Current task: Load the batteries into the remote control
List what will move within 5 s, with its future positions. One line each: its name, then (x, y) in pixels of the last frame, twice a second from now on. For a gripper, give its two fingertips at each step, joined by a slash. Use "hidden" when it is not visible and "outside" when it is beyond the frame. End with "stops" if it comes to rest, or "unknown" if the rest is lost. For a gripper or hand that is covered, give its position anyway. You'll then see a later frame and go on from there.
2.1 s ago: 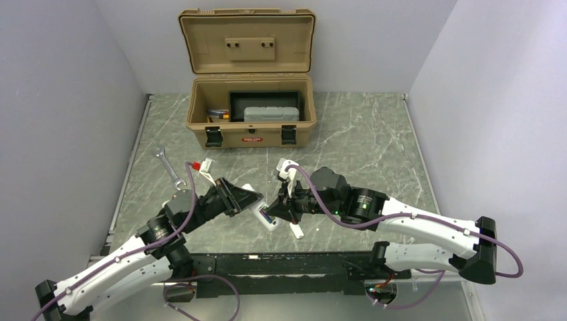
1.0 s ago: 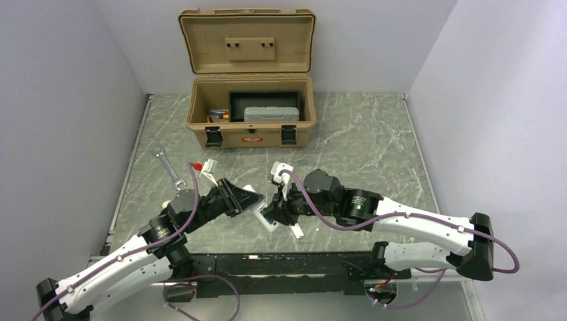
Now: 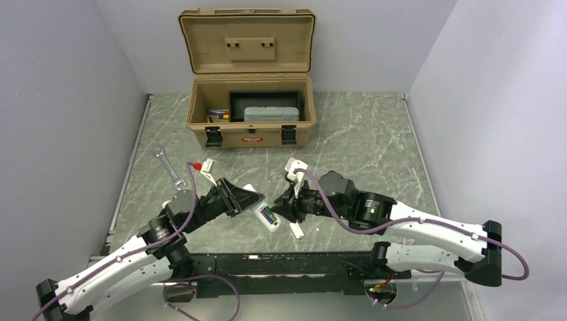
white remote control: (261, 207) (263, 209) (269, 218) (275, 227) (275, 227) (276, 228) stops
green battery: (270, 214) (271, 216) (276, 227) (280, 237) (280, 237) (280, 238) stops
dark blue battery: (267, 216) (268, 218) (272, 228) (276, 238) (276, 239) stops
robot's left gripper: (261, 195)/(263, 194) (262, 195)/(264, 194) (270, 205)/(272, 205) (280, 214)/(281, 214) stops
robot's right gripper: (271, 208)/(274, 201) (272, 203)/(277, 195) (281, 213)/(282, 204) (278, 232)/(277, 225) (277, 237)/(275, 226) (276, 236)/(273, 228) (275, 235)/(274, 230) (276, 236)/(275, 232) stops

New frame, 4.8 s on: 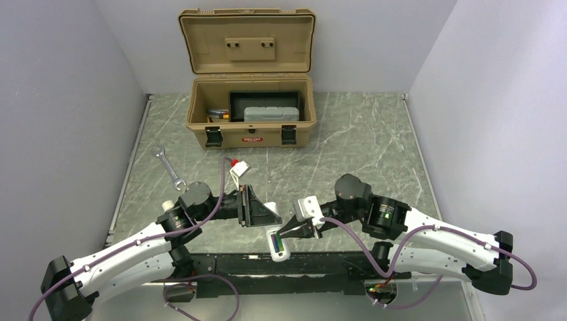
white remote control: (276, 232) (276, 231) (276, 230) (276, 225) (275, 223) (272, 221) (270, 219) stops
green battery: (280, 242) (280, 241) (281, 240) (281, 233) (280, 231) (278, 229) (276, 227) stops
dark blue battery: (276, 243) (276, 242) (277, 241) (277, 235) (277, 233) (274, 231) (272, 229) stops
robot's left gripper: (281, 217)/(281, 218) (281, 216)/(282, 216) (280, 216)/(281, 216) (279, 211)/(280, 210) (278, 209)/(279, 209) (274, 208)/(275, 208) stops
robot's right gripper: (278, 238)/(277, 235) (279, 235)/(279, 232) (277, 235)/(277, 233) (281, 240)/(280, 238) (282, 237)/(280, 231) (283, 230)/(285, 211) (274, 236)/(280, 220) (272, 229)/(276, 219) (273, 225)/(275, 220) stops

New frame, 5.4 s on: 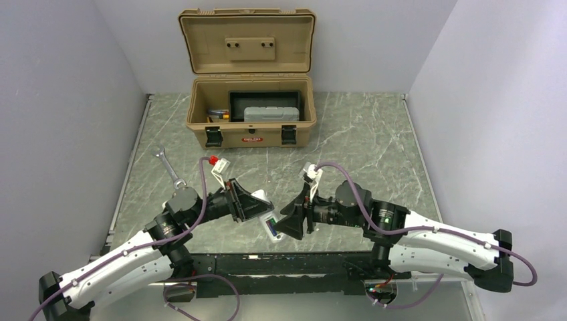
white remote control: (268, 216) (265, 221) (258, 228) (256, 231) (256, 231) (256, 231) (259, 227) (262, 223) (266, 218) stops
white battery cover: hidden (297, 230) (297, 230) hidden hidden hidden hidden hidden (279, 206) (274, 217) (273, 222)
green battery: (274, 225) (271, 229) (264, 235) (262, 238) (263, 237) (263, 237) (266, 234) (269, 229) (273, 224) hidden hidden
dark blue battery: (271, 227) (268, 231) (261, 237) (259, 239) (260, 239) (260, 239) (262, 235) (266, 231) (270, 226) hidden hidden
robot's left gripper: (272, 203)/(273, 204) (265, 209)/(268, 209) (257, 215)/(260, 214) (256, 219)/(259, 218) (257, 219)/(260, 218) (257, 219)/(260, 218) (257, 219)/(260, 218) (261, 215)/(264, 214) (264, 207)/(266, 206) stops
robot's right gripper: (273, 225)/(280, 212) (294, 215)/(308, 206) (296, 233)/(313, 226) (293, 237)/(308, 230) (293, 239)/(304, 232) (294, 236)/(302, 231) (295, 235)/(301, 232) (296, 228)/(302, 224) (279, 211)/(285, 207) (277, 224)/(283, 218) (277, 229)/(283, 223)

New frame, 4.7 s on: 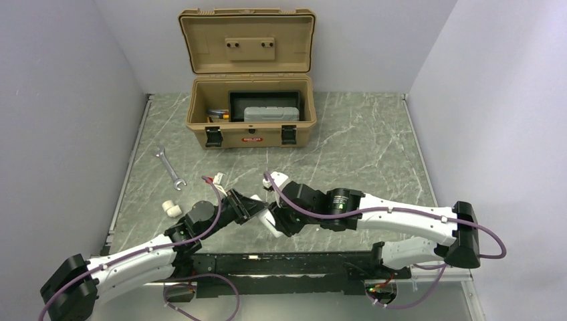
robot's right gripper: (277, 227)/(282, 221) (277, 229)/(283, 223) (276, 228)/(282, 222) (275, 228)/(283, 220) (271, 229)/(282, 217) (279, 210)/(294, 200) (279, 226)/(291, 215) (277, 229)/(288, 220) (278, 228)/(284, 223) (276, 229)/(284, 223) (278, 225)/(287, 219)

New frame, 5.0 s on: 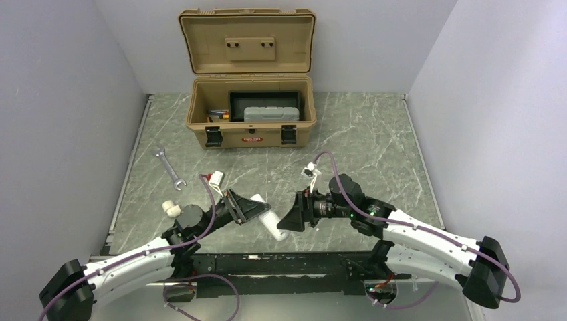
white remote control: (268, 217) (269, 216) (270, 214) (272, 211) (276, 202) (313, 177) hidden hidden hidden hidden hidden
white battery cover: (275, 227) (275, 225) (277, 224) (278, 221) (282, 212) hidden hidden hidden hidden hidden hidden
robot's left gripper: (269, 205)/(270, 204) (271, 203)/(271, 202) (272, 200)/(273, 200) (273, 199)/(273, 199) (268, 194)/(275, 192) (254, 206)/(269, 200) (250, 203)/(265, 198) (248, 203)/(263, 198) (248, 203)/(263, 198) (247, 203)/(261, 198) (240, 206)/(256, 200)
robot's right gripper: (277, 225)/(287, 219) (274, 225)/(280, 220) (273, 225)/(277, 222) (273, 225)/(275, 223) (278, 215)/(280, 212) (312, 190)/(318, 190) (315, 192)/(321, 189) (305, 197)/(310, 194) (295, 202)/(303, 197) (287, 205)/(301, 197) (280, 205)/(300, 193)

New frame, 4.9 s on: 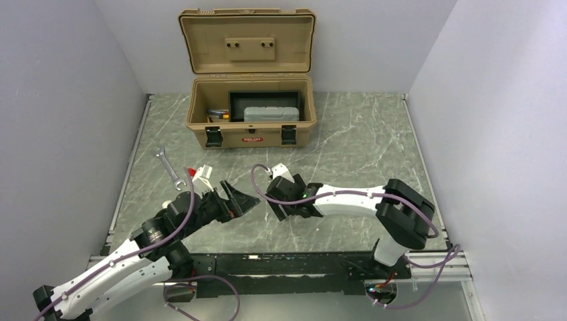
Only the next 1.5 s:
robot's left gripper: (243, 204)/(258, 199) (225, 199)/(245, 195) (206, 205)/(230, 201) (194, 204)/(218, 200)
robot's right gripper: (281, 209)/(300, 197) (293, 193)/(315, 186) (322, 177)/(345, 175) (334, 180)/(360, 182)

